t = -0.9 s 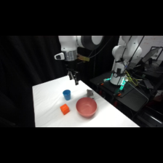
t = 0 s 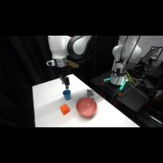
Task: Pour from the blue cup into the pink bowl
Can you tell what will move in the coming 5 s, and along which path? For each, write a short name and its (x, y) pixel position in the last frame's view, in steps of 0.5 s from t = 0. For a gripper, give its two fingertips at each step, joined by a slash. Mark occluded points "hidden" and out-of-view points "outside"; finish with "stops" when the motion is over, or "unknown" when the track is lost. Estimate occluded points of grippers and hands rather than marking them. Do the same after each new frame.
blue cup: (67, 95) (67, 95) (67, 95) (66, 96) (65, 97) (66, 92) (74, 91) (87, 96) (92, 95) (92, 95) (87, 95)
black robot gripper: (67, 88)/(63, 84) (68, 93)/(64, 89) (70, 98)/(64, 94) (68, 98)/(65, 95) (67, 97)/(66, 96) (68, 92)/(67, 91) (76, 91)/(75, 90) (90, 94)/(89, 93) (94, 92)/(92, 92) (92, 92)/(91, 92) (87, 92)/(86, 92)

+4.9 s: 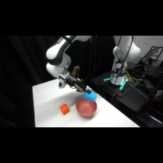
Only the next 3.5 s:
blue cup: (90, 96) (79, 93) (69, 91) (62, 90) (63, 93) (64, 95) stops
black robot gripper: (90, 92)/(89, 92) (80, 91)/(79, 91) (69, 90)/(69, 89) (63, 91)/(62, 89) (63, 94)/(63, 92) (63, 96)/(63, 94) (63, 96)/(62, 92) (63, 93)/(62, 88)

